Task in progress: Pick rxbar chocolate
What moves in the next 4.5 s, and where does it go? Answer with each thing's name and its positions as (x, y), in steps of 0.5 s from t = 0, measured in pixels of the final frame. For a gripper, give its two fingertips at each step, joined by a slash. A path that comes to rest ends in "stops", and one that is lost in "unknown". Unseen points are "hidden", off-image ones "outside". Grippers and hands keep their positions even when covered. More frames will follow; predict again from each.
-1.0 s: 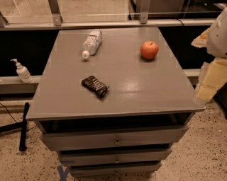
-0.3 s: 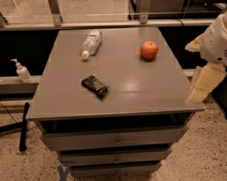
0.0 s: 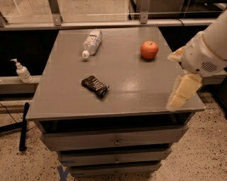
black rxbar chocolate bar: (95, 86) (95, 86) (95, 86) (95, 86) (95, 86) (95, 86) (95, 86) (95, 85) (95, 85) (97, 82)
robot gripper: (170, 109)/(168, 58) (144, 113)/(146, 67) (128, 116)/(133, 71) (121, 112)/(127, 69) (106, 109)/(114, 68) (96, 106)/(105, 68) (91, 103)/(101, 71) (94, 93)/(99, 76) (96, 89)/(99, 79) (97, 83)/(99, 76)

